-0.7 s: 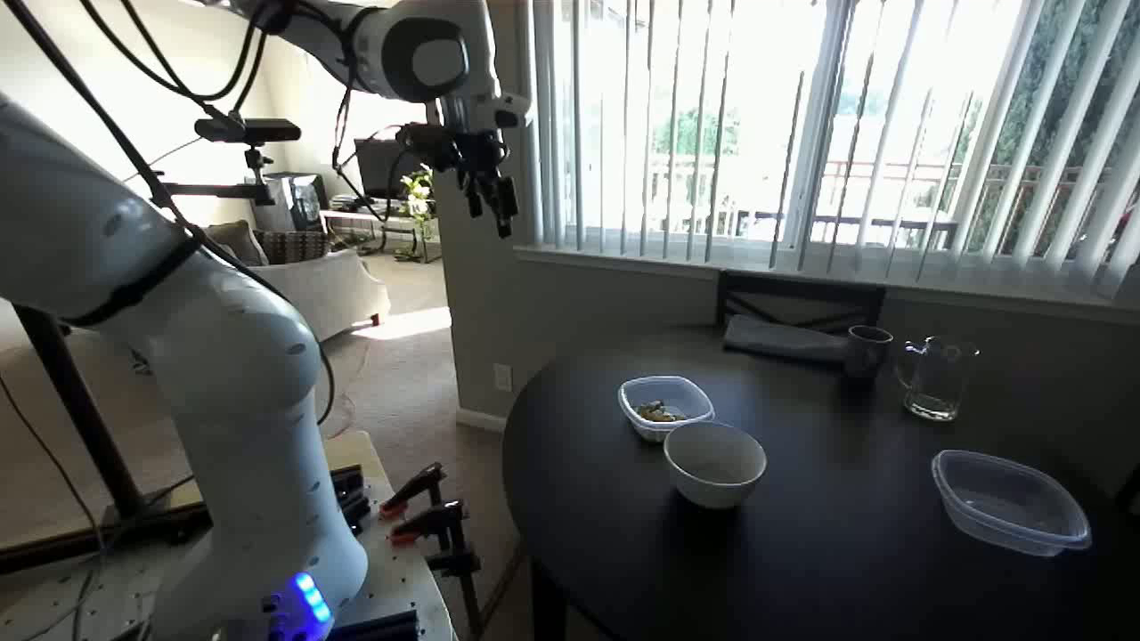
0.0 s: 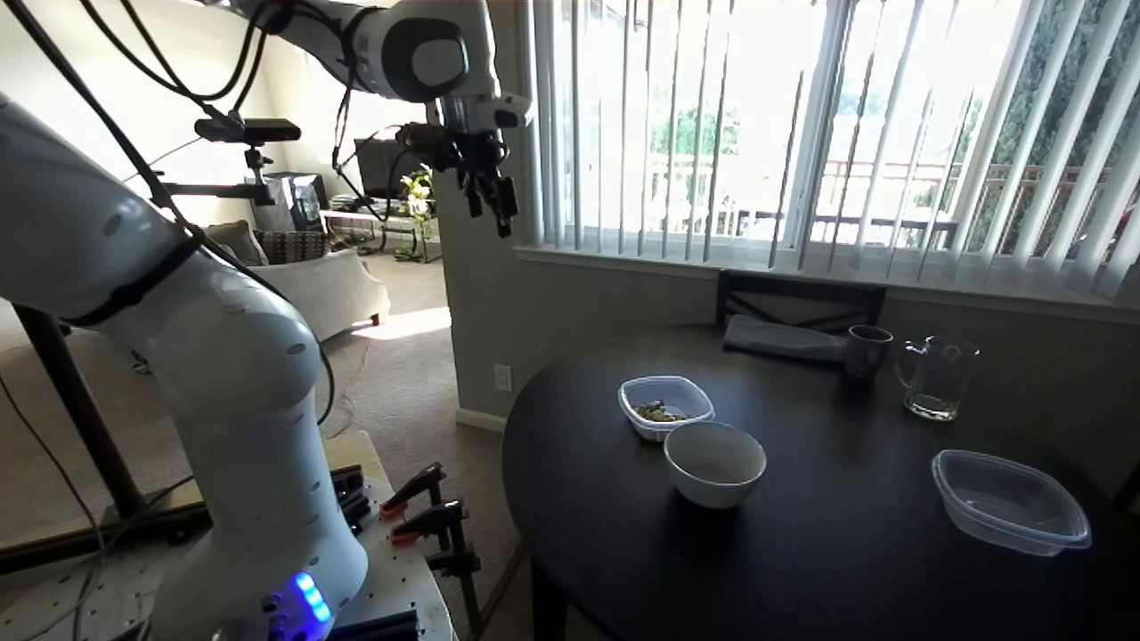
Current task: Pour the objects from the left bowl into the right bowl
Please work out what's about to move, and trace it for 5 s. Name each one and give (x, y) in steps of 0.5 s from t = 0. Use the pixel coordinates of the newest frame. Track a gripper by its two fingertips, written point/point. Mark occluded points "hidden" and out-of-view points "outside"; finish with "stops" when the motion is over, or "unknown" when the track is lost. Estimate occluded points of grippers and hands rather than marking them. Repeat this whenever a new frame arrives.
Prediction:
gripper: (504, 236)/(479, 218) (537, 225)/(511, 208) (606, 262)/(584, 248) (609, 334)/(592, 317) (610, 332)/(593, 316) (643, 356)/(627, 336) (677, 386)/(662, 362) (685, 415)/(670, 391) (680, 431)/(666, 408) (677, 435)/(665, 415) (674, 430)/(669, 422)

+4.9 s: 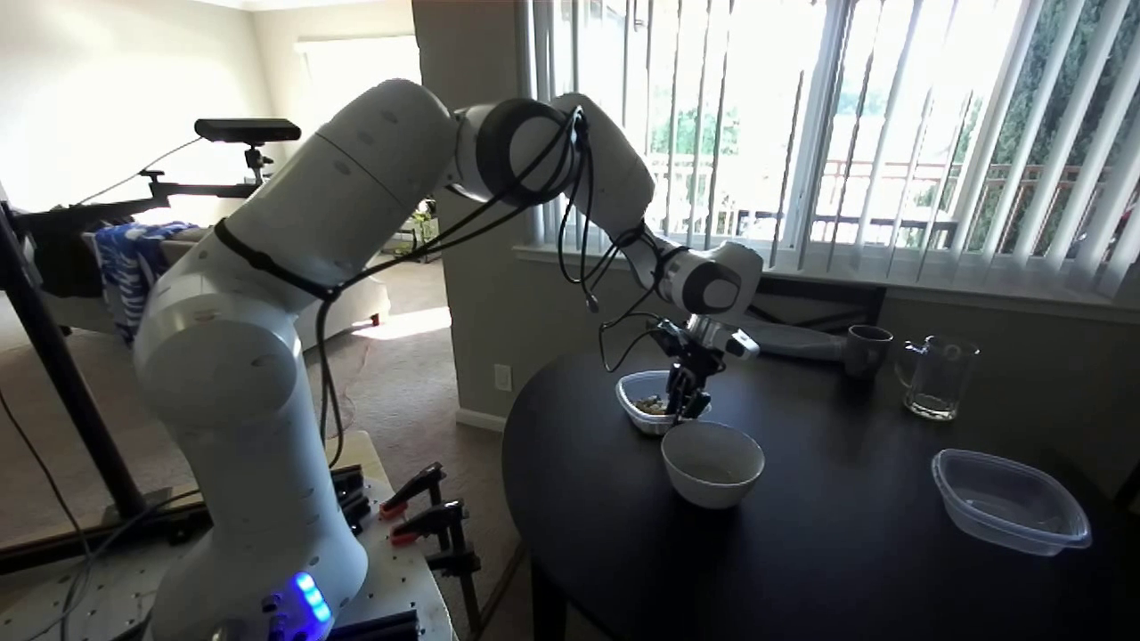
small clear plastic container: (663, 402) (666, 399) (669, 396) (678, 383) (687, 368) (701, 359) (730, 371) (753, 384) (750, 397) (727, 388) (709, 377)
small yellowish-brown pieces: (657, 408) (662, 409) (667, 409) (675, 397) (684, 382) (697, 373) (727, 386) (752, 402) (752, 426) (729, 429) (711, 427)
gripper: (676, 432)/(669, 420) (673, 425)/(671, 422) (677, 413)/(676, 412) (673, 393)/(673, 392) (682, 373)/(681, 372) (694, 370)/(694, 368) (717, 381)/(718, 379) (733, 395)/(734, 394) (718, 400)/(720, 400) (688, 380)/(691, 381) (671, 364)/(674, 366)

